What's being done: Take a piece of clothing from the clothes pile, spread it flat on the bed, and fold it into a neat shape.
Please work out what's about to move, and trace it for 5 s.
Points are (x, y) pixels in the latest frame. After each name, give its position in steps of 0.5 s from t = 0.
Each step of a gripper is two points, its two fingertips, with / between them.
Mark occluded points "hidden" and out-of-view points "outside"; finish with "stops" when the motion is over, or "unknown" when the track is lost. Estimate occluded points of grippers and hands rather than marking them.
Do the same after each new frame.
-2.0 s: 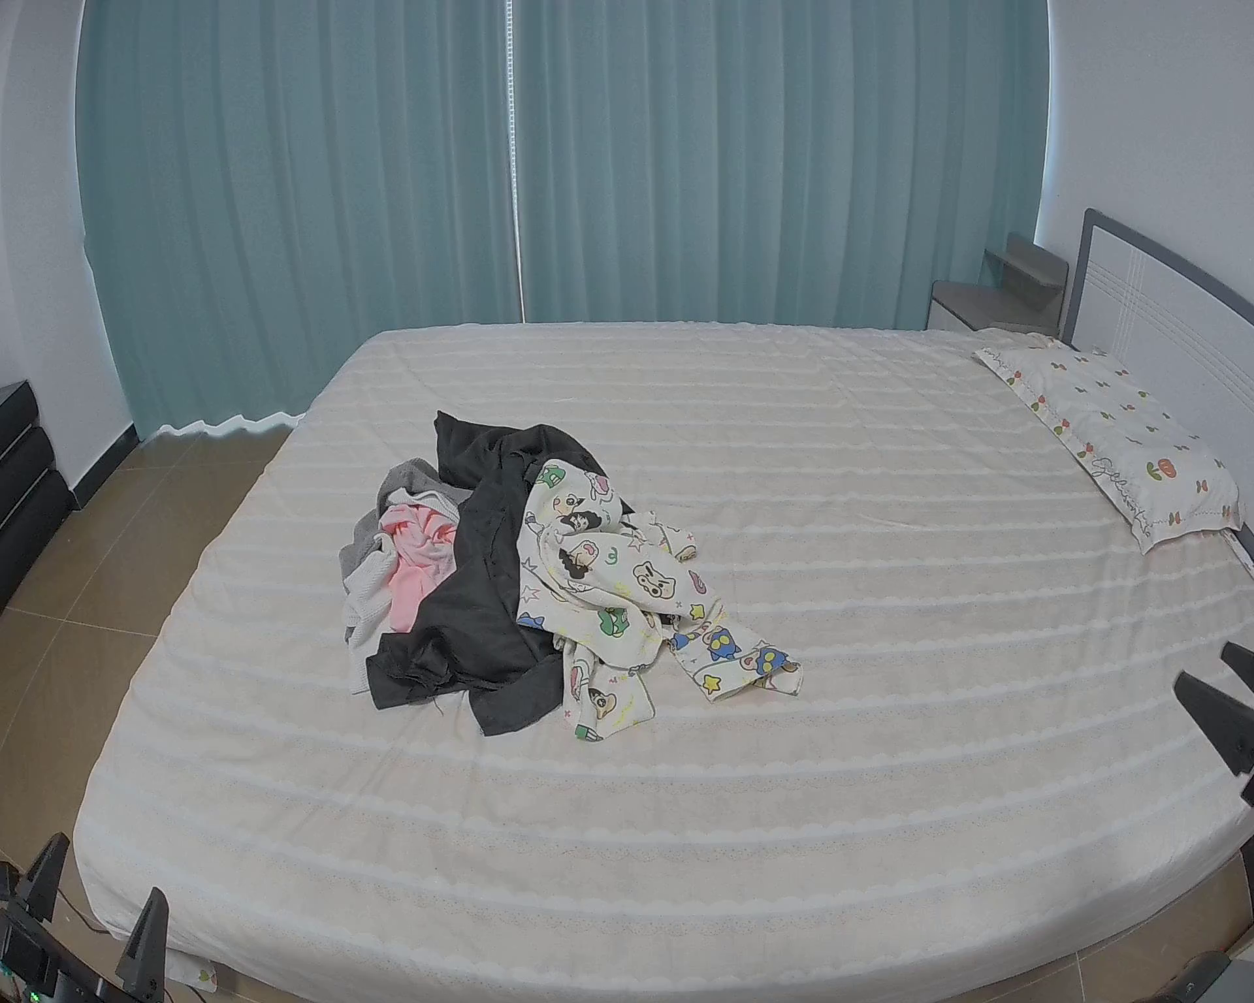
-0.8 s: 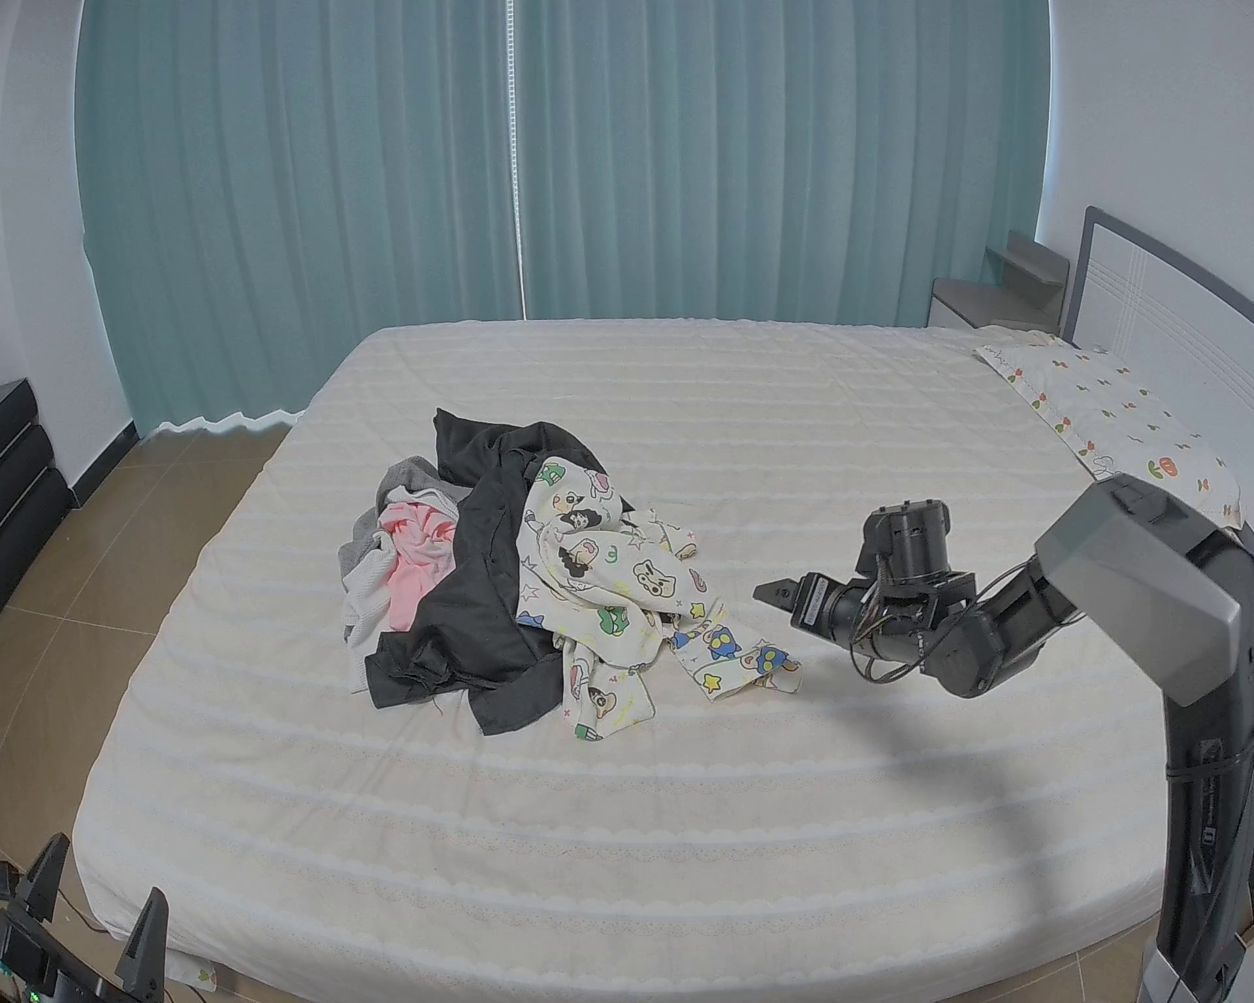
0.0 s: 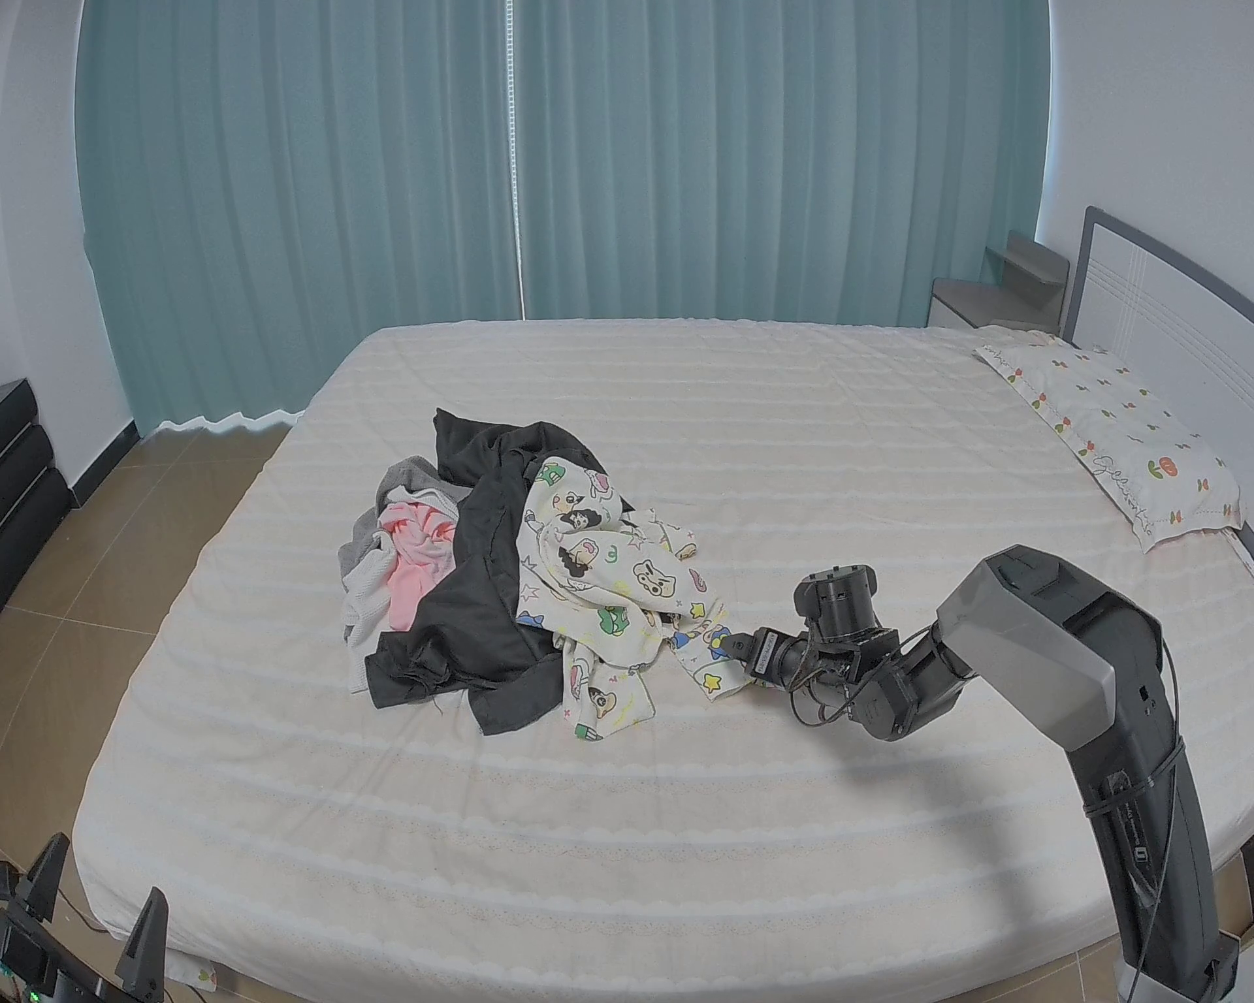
white cartoon-print pajama shirt: (615, 596) (617, 597) (624, 604) (644, 626) (695, 647) (768, 660) (839, 641) (856, 617) (838, 622) (832, 624) (824, 637)
robot's left gripper: (67, 838)/(156, 890) (67, 838)/(156, 890) (67, 838)/(157, 890) (66, 837)/(157, 891) (18, 777)/(101, 853) (146, 664)/(225, 775) (421, 721)/(502, 816) (567, 798)/(640, 876) (603, 845)/(664, 918) (654, 854)/(696, 889) (639, 882)/(642, 884)
robot's right gripper: (728, 642)/(795, 666) (753, 662)/(756, 663) (776, 697)/(779, 698) (827, 744)/(830, 745) (896, 667)/(898, 668) (939, 502)/(939, 504) (973, 360)/(971, 363) (963, 224)/(961, 229) (927, 215)/(926, 221) (914, 201)/(913, 207) (940, 221)/(940, 225)

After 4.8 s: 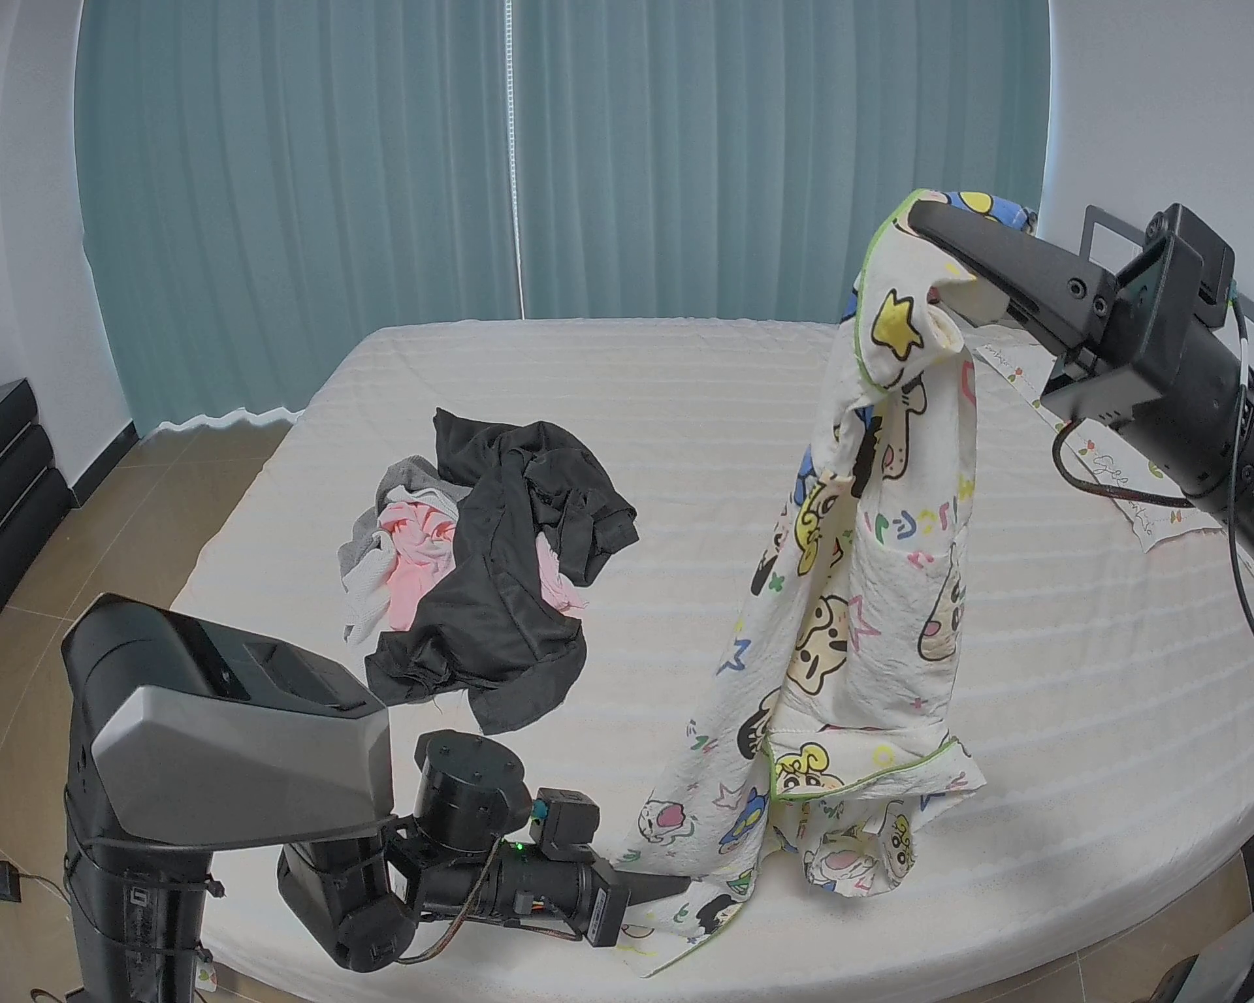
white cartoon-print pajama shirt: (831, 625) (813, 654) (783, 640) (741, 549) (730, 583) (737, 568) (750, 568) (762, 565) (777, 560) (792, 562) (790, 561)
robot's left gripper: (677, 882)/(680, 884) (558, 790)/(561, 791) (439, 655)/(444, 655) (366, 415)/(372, 415) (368, 505)/(374, 505) (351, 514)/(356, 513) (362, 517)/(367, 516) (373, 494)/(378, 492) (380, 484)/(386, 483) (398, 496)/(404, 495) (401, 503)/(407, 502)
robot's right gripper: (921, 208)/(920, 213) (984, 281)/(985, 284) (1018, 361)/(1020, 364) (1067, 267)/(1069, 271) (1078, 317)/(1079, 321) (1105, 283)/(1104, 288) (1121, 272)/(1121, 277) (1126, 258)/(1126, 263) (1132, 233)/(1131, 237) stops

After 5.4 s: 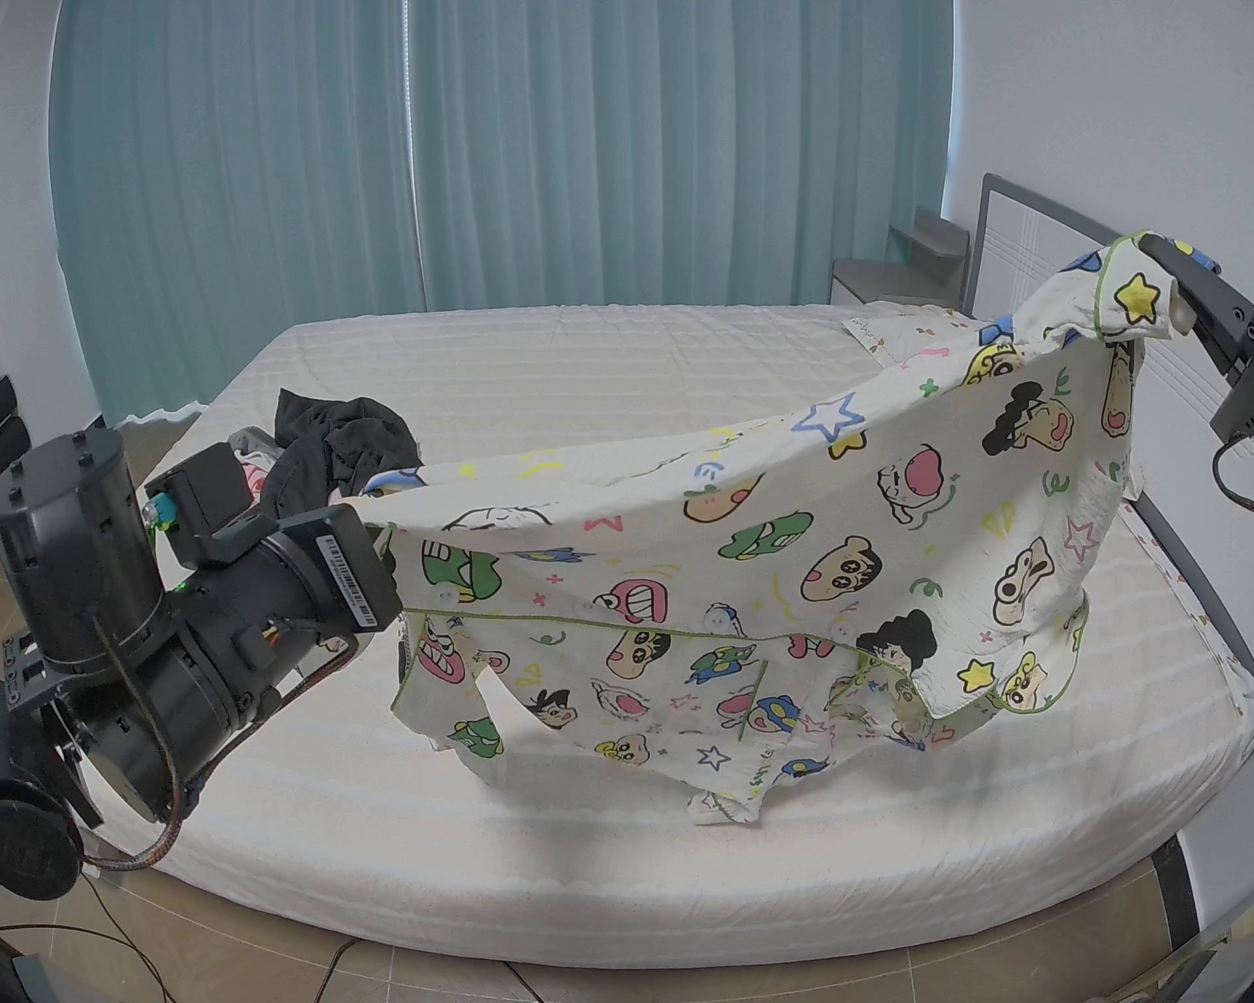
white cartoon-print pajama shirt: (786, 547) (799, 570) (813, 692) (805, 735) (788, 750) (765, 767) (744, 784) (724, 807) (713, 816) stops
robot's left gripper: (379, 499)/(384, 498) (306, 525)/(312, 524) (308, 637)/(313, 638) (397, 737)/(402, 737) (474, 721)/(479, 720) (495, 687)/(500, 686) (515, 677)/(519, 676) (505, 694)/(541, 684) (425, 666)/(499, 631) (406, 650)/(479, 612) (388, 710)/(451, 643)
robot's right gripper: (1153, 239)/(1153, 244) outside outside (1130, 432)/(1129, 434) (1050, 430)/(1051, 432) (1008, 450)/(1010, 452) (944, 489)/(946, 490) (871, 532)/(902, 550) (873, 535)/(922, 572) (918, 609)/(965, 646) (954, 752)/(1004, 762)

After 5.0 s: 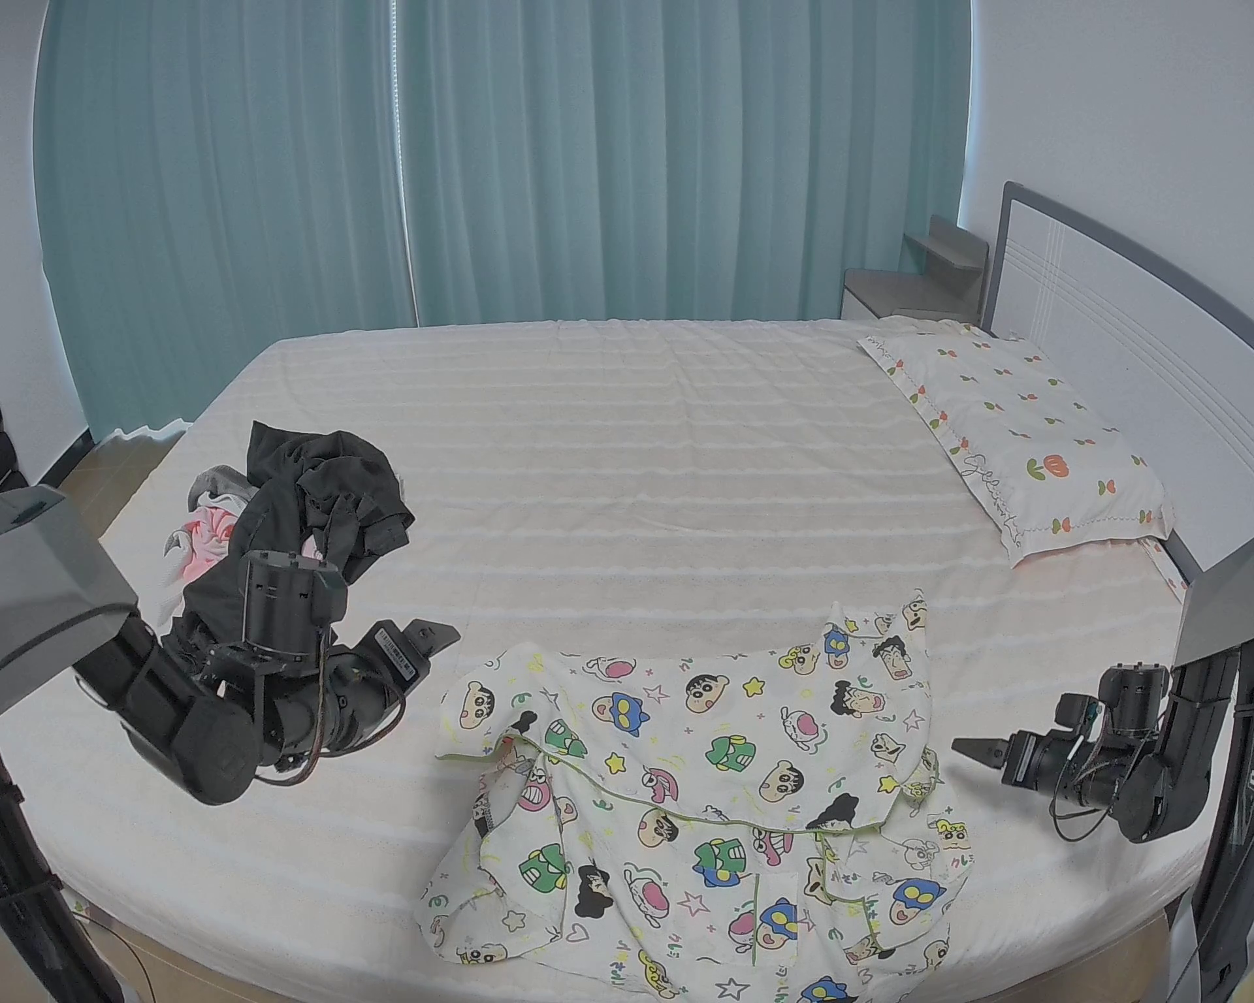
white cartoon-print pajama shirt: (705, 815) (706, 815) (707, 815) (712, 814) (733, 808) (754, 807) stops
robot's left gripper: (388, 710)/(451, 643) (393, 726)/(446, 652) (391, 739)/(446, 666) (389, 747)/(445, 675) (390, 753)/(446, 682) (420, 791)/(485, 729) (508, 873)/(600, 844) (545, 918)/(646, 912) (467, 904)/(568, 899) (393, 884)/(488, 871) (382, 860)/(475, 839)
robot's right gripper: (954, 752)/(1004, 762) (920, 808)/(973, 806) (941, 817)/(943, 817) (987, 785)/(989, 785) (1034, 750)/(1036, 750) (1053, 729)/(1057, 730) (1021, 733)/(1074, 737) (1010, 745)/(1064, 749) stops

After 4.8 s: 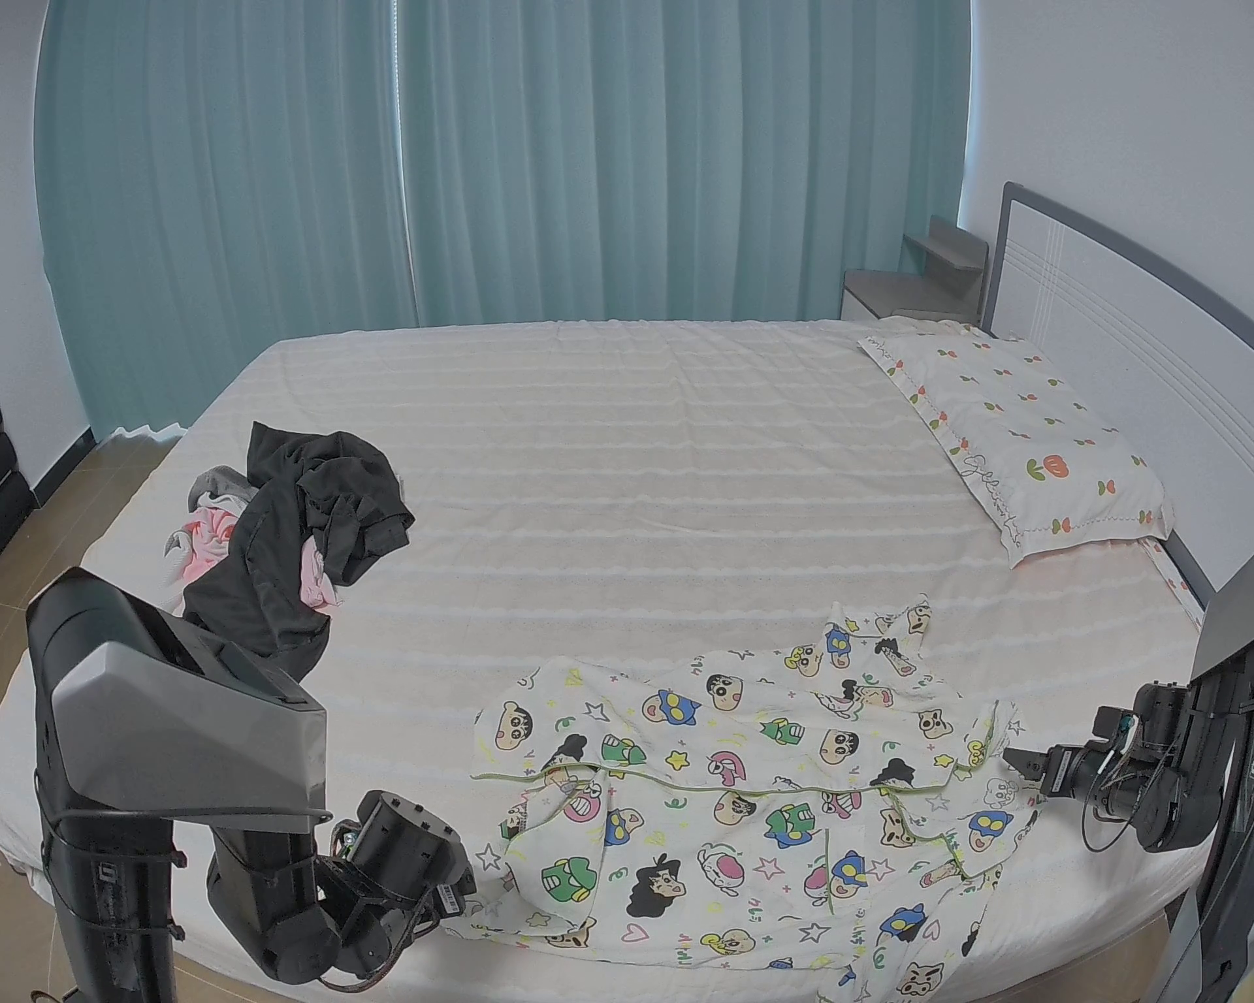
robot's left gripper: (370, 881)/(462, 863) (441, 814)/(535, 788) (491, 882)/(590, 882) (503, 870)/(598, 867) (517, 854)/(522, 854) (474, 791)/(479, 791) (439, 731)/(443, 730) (423, 722)/(462, 713) (387, 732)/(469, 710) (441, 713)/(527, 685) (454, 730)/(538, 695)

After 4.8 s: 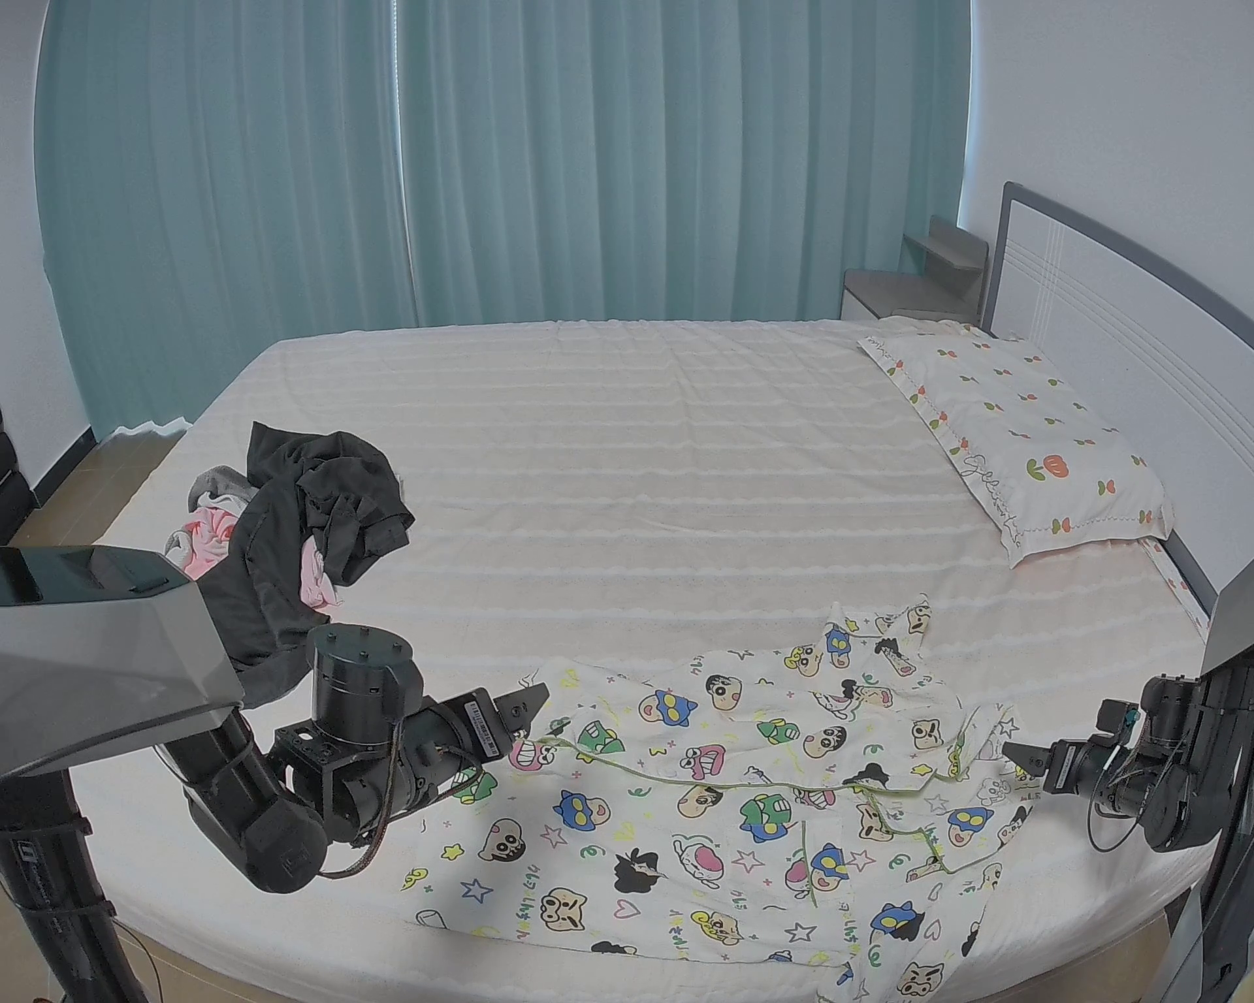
white cartoon-print pajama shirt: (731, 807) (731, 807) (731, 824) (731, 834) (731, 834) (731, 834) (731, 834) (731, 834) (731, 834) (729, 830) (719, 816)
robot's left gripper: (451, 722)/(537, 690) (457, 741)/(542, 709) (463, 732)/(546, 698) (482, 705)/(565, 686) (495, 707)/(576, 704) (525, 696)/(528, 696) (504, 672)/(513, 671) (490, 719)/(568, 722) (533, 737)/(550, 738) (516, 685)/(519, 685) (496, 632)/(499, 633)

